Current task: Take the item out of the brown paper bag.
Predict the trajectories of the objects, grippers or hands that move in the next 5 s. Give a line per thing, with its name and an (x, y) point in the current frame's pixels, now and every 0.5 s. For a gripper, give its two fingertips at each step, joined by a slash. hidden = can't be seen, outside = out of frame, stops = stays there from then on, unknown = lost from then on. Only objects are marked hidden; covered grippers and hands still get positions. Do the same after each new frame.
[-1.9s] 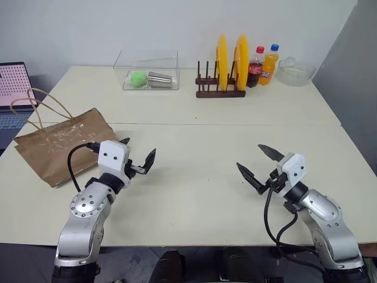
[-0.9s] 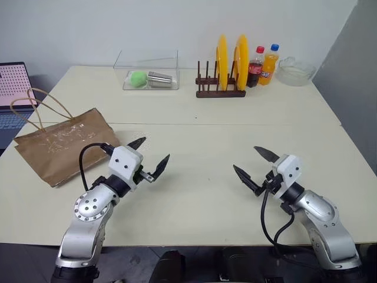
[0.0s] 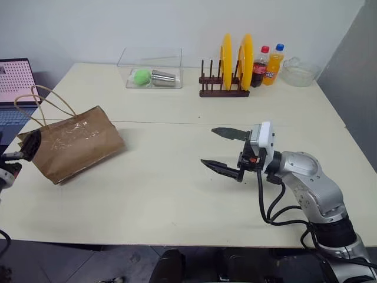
brown paper bag: (72, 143) (70, 143) (70, 147) (98, 135) (126, 123) (159, 118) (181, 117) (202, 115) (204, 116) (199, 118) (195, 117)
left gripper: (1, 132)/(39, 130) (27, 117)/(54, 113) (59, 113)/(63, 114) (87, 96)/(91, 98) (115, 80)/(119, 82) (153, 71)/(157, 75) (174, 71)/(178, 74) (195, 70)/(198, 73) (199, 72)/(202, 74) (199, 74)/(202, 76) (191, 78)/(194, 80)
right gripper: (211, 130)/(200, 160) (207, 127)/(197, 160) (205, 124)/(198, 162) (211, 130)/(204, 167) (216, 137)/(210, 172) (227, 143)/(217, 175) (235, 146)/(223, 176) (243, 149)/(229, 177) (246, 149)/(231, 176) (249, 147)/(232, 173) (249, 147)/(232, 172)

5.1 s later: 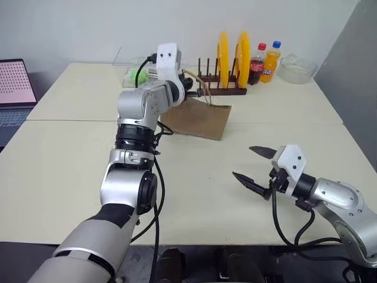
brown paper bag: (194, 117) (192, 118) (192, 118) (191, 117) (189, 117) (190, 117) (188, 117) (186, 121) (186, 138) (191, 153) (190, 152)
left gripper: (189, 79)/(193, 81) (182, 85)/(188, 89) (174, 87)/(184, 94) (167, 90)/(180, 98) (151, 116)/(172, 132) (147, 129)/(171, 147) (150, 130)/(174, 149) (154, 140)/(176, 163) (160, 155)/(175, 183) (160, 153)/(165, 184) (186, 175)/(177, 204)
right gripper: (249, 147)/(232, 172) (246, 143)/(229, 167) (243, 138)/(225, 163) (239, 133)/(221, 159) (239, 124)/(221, 150) (229, 84)/(213, 107) (217, 83)/(209, 97) (210, 96)/(204, 108) (210, 113)/(205, 126) (210, 134)/(206, 144) (224, 169)/(219, 201)

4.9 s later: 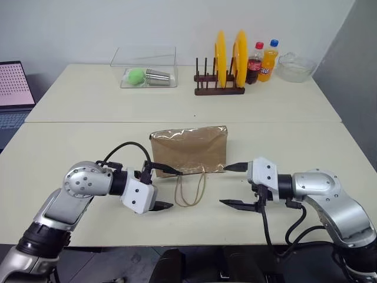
brown paper bag: (190, 152) (190, 152) (190, 152) (190, 140) (190, 139) (191, 137) (194, 134) (194, 131) (193, 128) (192, 125) (192, 122)
left gripper: (183, 173)/(174, 205) (198, 183)/(189, 204) (201, 188)/(199, 190) (207, 147)/(206, 150) (206, 142)/(205, 144) (205, 134)/(204, 136) (203, 105)/(203, 107) (201, 76)/(201, 79) (197, 64)/(197, 66) (191, 57)/(192, 59) (187, 47)/(188, 49)
right gripper: (223, 169)/(219, 200) (226, 171)/(221, 203) (227, 175)/(222, 206) (211, 180)/(213, 214) (187, 179)/(193, 208) (187, 189)/(189, 193) stops

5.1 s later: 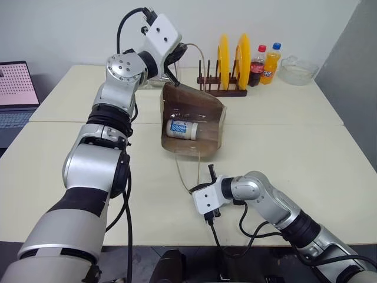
brown paper bag: (192, 121) (191, 122) (189, 122) (187, 123) (188, 127) (188, 129) (186, 129) (181, 124) (183, 121) stops
white jar with blue label: (182, 130) (180, 130) (178, 131) (177, 131) (176, 134) (176, 136) (174, 136) (172, 128) (203, 118) (262, 103) (260, 131)
left gripper: (186, 45)/(187, 47) (188, 48)/(189, 51) (189, 52)/(191, 55) (191, 55)/(192, 59) (189, 58)/(191, 62) (190, 60)/(191, 64) (187, 61)/(188, 65) (177, 65)/(179, 68) (179, 64)/(180, 67) (183, 64)/(184, 67) (184, 63)/(185, 66)
right gripper: (189, 190)/(191, 193) (186, 171)/(187, 178) (183, 146)/(183, 159) (179, 122)/(178, 140) (179, 125)/(178, 143) (179, 127)/(178, 145) (176, 127)/(176, 144) (178, 119)/(178, 138) (213, 109)/(210, 130) (276, 95)/(263, 119) (269, 125)/(261, 141)

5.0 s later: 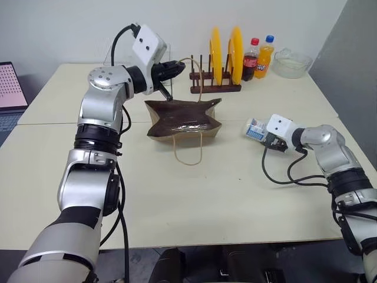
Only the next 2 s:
brown paper bag: (184, 120) (184, 120) (184, 120) (182, 115) (181, 111)
white jar with blue label: (260, 131) (261, 131) (259, 137) (255, 141) (254, 143)
left gripper: (184, 63)/(185, 66) (184, 64)/(185, 67) (184, 63)/(186, 68) (176, 57)/(186, 73) (166, 52)/(181, 78)
right gripper: (269, 125)/(261, 141) (272, 114)/(260, 138) (265, 107)/(250, 134) (233, 144)/(216, 165) (232, 145)/(213, 166)

